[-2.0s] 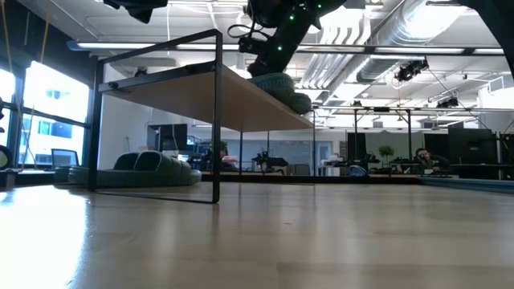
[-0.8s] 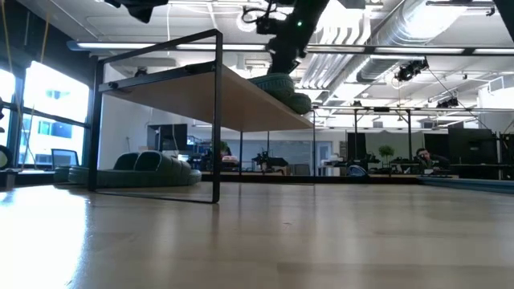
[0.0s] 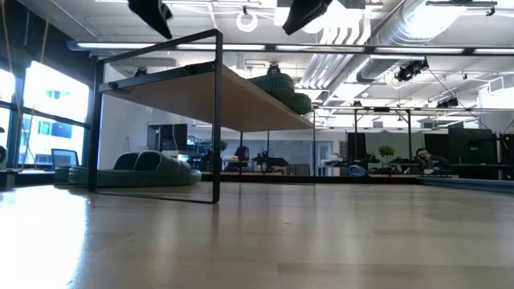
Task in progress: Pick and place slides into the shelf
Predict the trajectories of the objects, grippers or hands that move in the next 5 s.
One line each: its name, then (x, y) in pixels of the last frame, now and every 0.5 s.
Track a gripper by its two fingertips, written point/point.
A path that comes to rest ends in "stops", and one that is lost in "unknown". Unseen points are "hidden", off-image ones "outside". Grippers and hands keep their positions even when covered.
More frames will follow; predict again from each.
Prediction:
green slide sandal: (115, 170) (115, 170) (115, 170) (115, 170) (115, 170) (115, 170) (118, 170) (121, 169) (122, 153) (132, 128) (142, 103)
robot's left gripper: (170, 41)/(170, 41) (136, 92)/(136, 92) (131, 119)/(131, 119) (129, 138)/(120, 136) (131, 147)/(121, 147) (135, 155)/(126, 156) (135, 157)/(126, 160) (136, 158)/(135, 158) (136, 145)/(136, 145) (142, 117)/(142, 117) (147, 100)/(147, 100)
robot's right gripper: (284, 30)/(287, 34) (294, 31)/(294, 36) (295, 32)/(295, 36) (294, 32)/(295, 37) (295, 33)/(295, 37) (295, 35)/(296, 38) (295, 35)/(296, 38) (295, 35)/(296, 38) (295, 35)/(296, 37) (285, 27)/(286, 30) (271, 12)/(271, 16)

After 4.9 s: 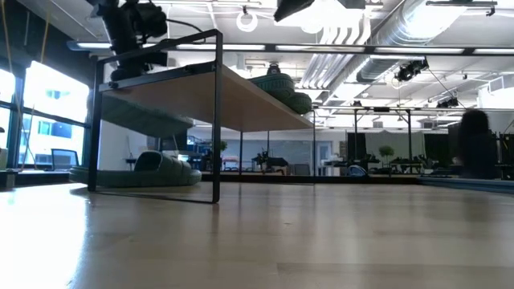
green slide sandal: (143, 114) (141, 61) (158, 31) (166, 16) (169, 11) (172, 13) (174, 17) (172, 12) (172, 7) (177, 8) (208, 4)
robot's left gripper: (146, 104)/(146, 104) (154, 55)/(154, 55) (169, 19)/(169, 19) (176, 14)/(176, 14) (180, 11)/(180, 11) (184, 13)/(184, 13) (187, 16)/(187, 16) (189, 12)/(189, 12) (190, 7)/(190, 7) (191, 6)/(190, 5) outside
robot's right gripper: (275, 18)/(275, 21) outside outside outside outside outside (249, 17)/(249, 12) (242, 11)/(242, 7) (228, 17)/(228, 13) (232, 21)/(232, 21) (256, 8)/(256, 8)

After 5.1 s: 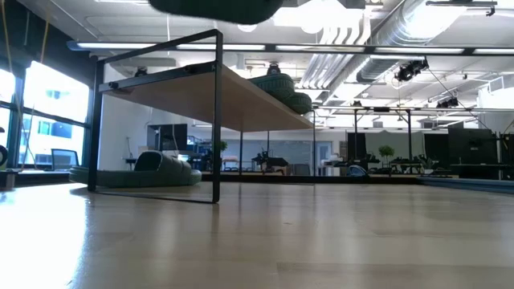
robot's right gripper: (265, 1)/(265, 1) outside outside outside outside outside outside outside outside outside outside

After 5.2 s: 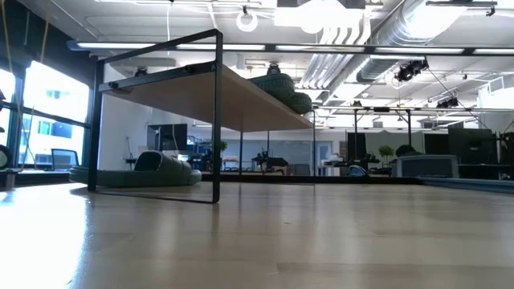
green slide sandal: hidden hidden hidden (275, 2) (261, 6) (257, 10) stops
robot's left gripper: outside outside outside outside (246, 18)/(246, 19) (239, 25)/(238, 27) stops

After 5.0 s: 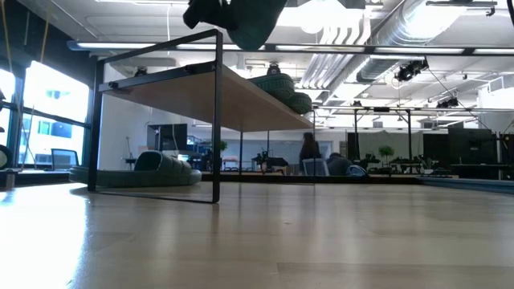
green slide sandal: (259, 11) (297, 8) (335, 5) (401, 53) (369, 110) (350, 142) (337, 150) (337, 150) (337, 150) (337, 149) (344, 147)
robot's left gripper: (239, 26)/(238, 30) (229, 13)/(227, 21) (225, 6)/(223, 10) (226, 5)/(224, 8) (224, 8)/(223, 11) stops
robot's right gripper: outside outside outside (434, 12)/(429, 11) (401, 92)/(398, 89) (375, 124)/(372, 120) (370, 144)/(368, 141) (379, 149)/(371, 144) (386, 150)/(371, 143) (390, 143)/(372, 137) (412, 142)/(391, 143)

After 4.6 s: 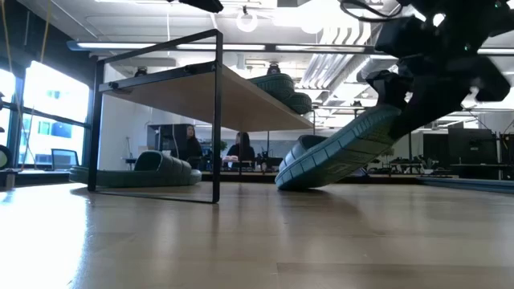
green slide sandal: (337, 149) (345, 147) (341, 143) (339, 143) (352, 171) (356, 177) (356, 177) (356, 177) (341, 177) (323, 176) (304, 175)
robot's left gripper: (223, 10)/(221, 13) (223, 10)/(221, 13) (223, 11)/(220, 14) (222, 11)/(220, 14) (222, 12)/(219, 15) (220, 14)/(217, 17) (216, 7)/(212, 9) outside outside/(206, 1) stops
robot's right gripper: (392, 137)/(373, 133) (414, 137)/(392, 138) (394, 115)/(378, 116) (392, 119)/(376, 120) (414, 109)/(395, 117) (425, 97)/(425, 111) (445, 146)/(445, 147) (437, 170)/(437, 170) (419, 187)/(419, 187) (401, 188)/(401, 188) (372, 178)/(372, 178)

